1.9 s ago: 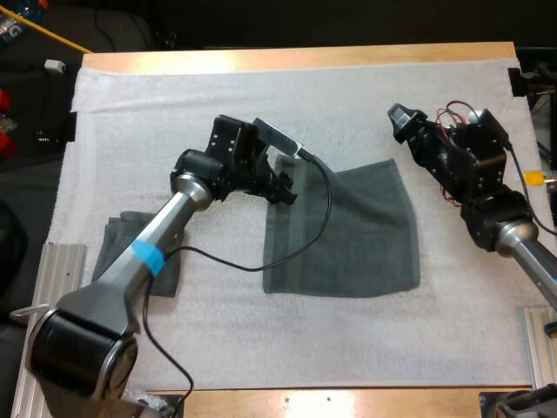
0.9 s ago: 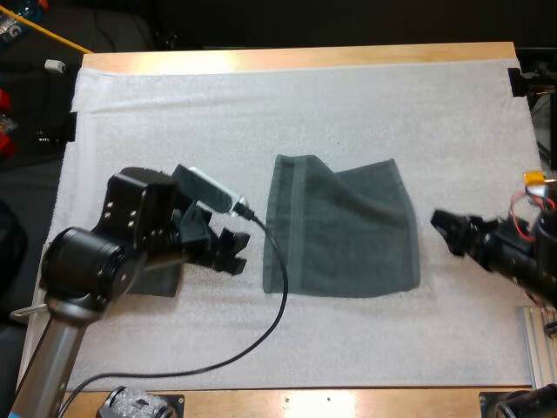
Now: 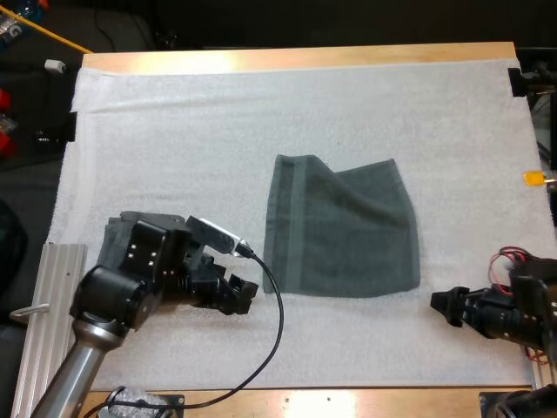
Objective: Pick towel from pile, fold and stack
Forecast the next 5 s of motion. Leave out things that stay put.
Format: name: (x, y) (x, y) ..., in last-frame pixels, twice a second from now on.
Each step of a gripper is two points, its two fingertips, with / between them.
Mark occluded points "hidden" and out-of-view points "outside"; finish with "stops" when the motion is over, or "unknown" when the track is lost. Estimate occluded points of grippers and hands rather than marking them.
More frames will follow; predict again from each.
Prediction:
dark green towel: (341, 231) (341, 231) (341, 231) (340, 232) (340, 232) (340, 233) (340, 234) (339, 235) (339, 236) (339, 237) (337, 253)
robot's left gripper: (230, 271)/(261, 280) (243, 273)/(273, 278) (252, 272)/(281, 276) (252, 272)/(281, 276) (252, 272)/(281, 276) (252, 272)/(281, 276) (253, 272)/(281, 276) (260, 263)/(290, 271) (265, 276)/(293, 282) (277, 279)/(283, 281) (278, 294)/(279, 294)
robot's right gripper: (435, 301)/(467, 297) (414, 281)/(444, 279) (399, 273)/(428, 273) (385, 290)/(410, 292) (398, 287)/(415, 288) (395, 277)/(412, 278) (401, 281)/(401, 281) (406, 288)/(406, 288) (407, 289)/(407, 289) (407, 289)/(407, 289) (406, 294)/(406, 294)

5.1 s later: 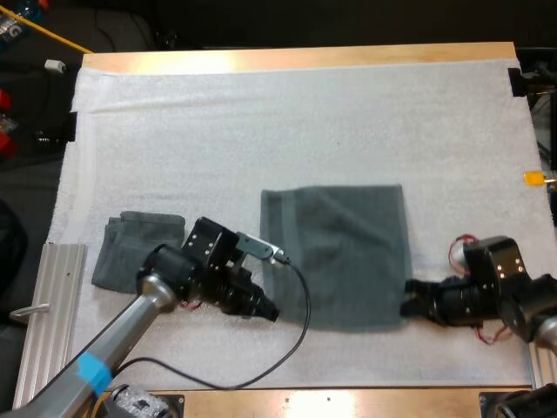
dark green towel: (336, 258) (337, 255) (335, 241) (335, 238) (335, 235) stops
robot's left gripper: (276, 302)/(277, 302) (287, 270)/(287, 270) (288, 235)/(289, 235) (280, 221)/(280, 221) (273, 221)/(284, 218) (276, 193)/(297, 190) (242, 215)/(268, 221) (221, 262)/(248, 271) (222, 271)/(247, 278) stops
robot's right gripper: (407, 306)/(407, 306) (395, 282)/(395, 282) (383, 234)/(383, 234) (397, 217)/(397, 217) (394, 203)/(395, 204) (367, 178)/(390, 186) (380, 210)/(408, 211) (400, 249)/(433, 246) (410, 250)/(448, 249) (406, 235)/(444, 238) (430, 230)/(460, 235)

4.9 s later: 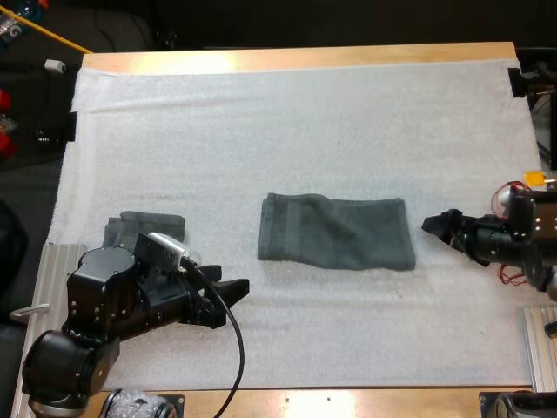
dark green towel: (335, 233) (335, 233) (334, 233) (349, 236) (374, 242) (367, 245) (352, 247) (349, 249) stops
robot's left gripper: (224, 272)/(249, 280) (224, 279)/(248, 285) (224, 279)/(248, 285) (224, 279)/(248, 285) (224, 280)/(249, 286) (226, 282)/(250, 288) (230, 284)/(253, 291) stops
robot's right gripper: (429, 228)/(461, 233) (415, 245)/(442, 251) (388, 240)/(412, 249) (400, 253)/(400, 253) (464, 240)/(465, 239) (385, 238)/(386, 238) (336, 252)/(337, 252) (306, 259)/(331, 254) (291, 251)/(312, 244) (323, 234)/(348, 222) (377, 278)/(414, 253)

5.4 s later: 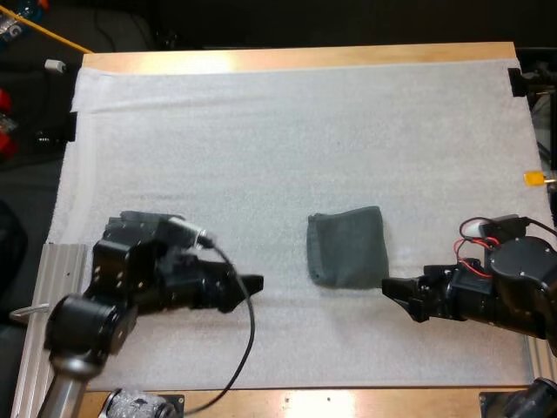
dark green towel: (347, 249) (347, 249) (347, 249) (349, 249) (350, 248) (344, 248) (308, 247) (222, 245) (156, 245) (150, 251) (147, 254)
robot's left gripper: (237, 270)/(264, 275) (292, 255)/(321, 256) (312, 256)/(340, 248) (315, 268)/(342, 257) (335, 266)/(361, 253) (347, 260)/(348, 259) (311, 252)/(312, 252) (205, 227)/(206, 228) (146, 233)/(147, 233) (118, 245)/(131, 245) (93, 242)/(134, 241)
robot's right gripper: (386, 287)/(424, 261) (387, 288)/(424, 261) (394, 278)/(435, 251) (413, 268)/(460, 244) (413, 268)/(460, 244) (413, 268)/(460, 244) (413, 268)/(460, 244) (412, 268)/(460, 244) (412, 268)/(460, 244) (409, 272)/(455, 246) (400, 282)/(442, 254)

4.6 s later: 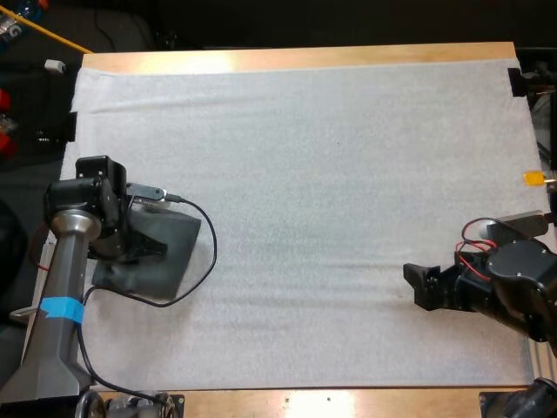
robot's left gripper: (109, 244)/(137, 244) (108, 235)/(149, 232) (140, 221)/(176, 216) (150, 230)/(184, 224) (134, 221)/(171, 215) (116, 251)/(154, 242) (132, 271)/(166, 260) (121, 226)/(157, 215) (137, 205)/(173, 198) (150, 203)/(188, 203) (146, 216)/(185, 217)
robot's right gripper: (409, 272)/(455, 247) (400, 282)/(442, 254) (389, 285)/(427, 255) (389, 284)/(427, 254) (387, 287)/(423, 256) (386, 288)/(422, 257) (386, 288)/(422, 257) (386, 288)/(422, 257) (379, 254)/(420, 224) (414, 197)/(461, 181) (501, 199)/(555, 196)

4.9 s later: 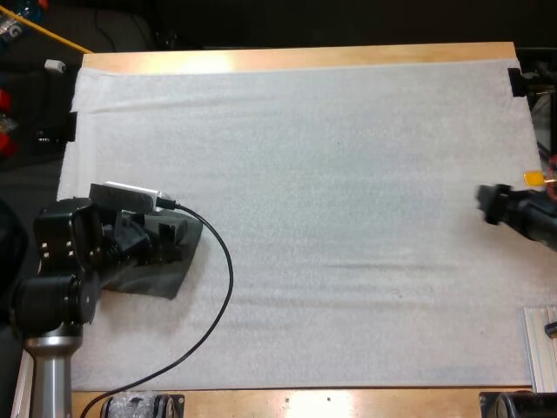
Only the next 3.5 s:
robot's left gripper: (147, 213)/(186, 214) (142, 232)/(182, 234) (135, 272)/(177, 276) (130, 340)/(174, 347) (134, 360)/(177, 367) (120, 313)/(167, 322) (134, 301)/(177, 309) (136, 302)/(178, 310)
robot's right gripper: (485, 196)/(538, 191) (520, 230)/outside (530, 272)/outside (538, 317)/outside (535, 354)/outside (531, 299)/outside (510, 294)/outside (508, 294)/outside

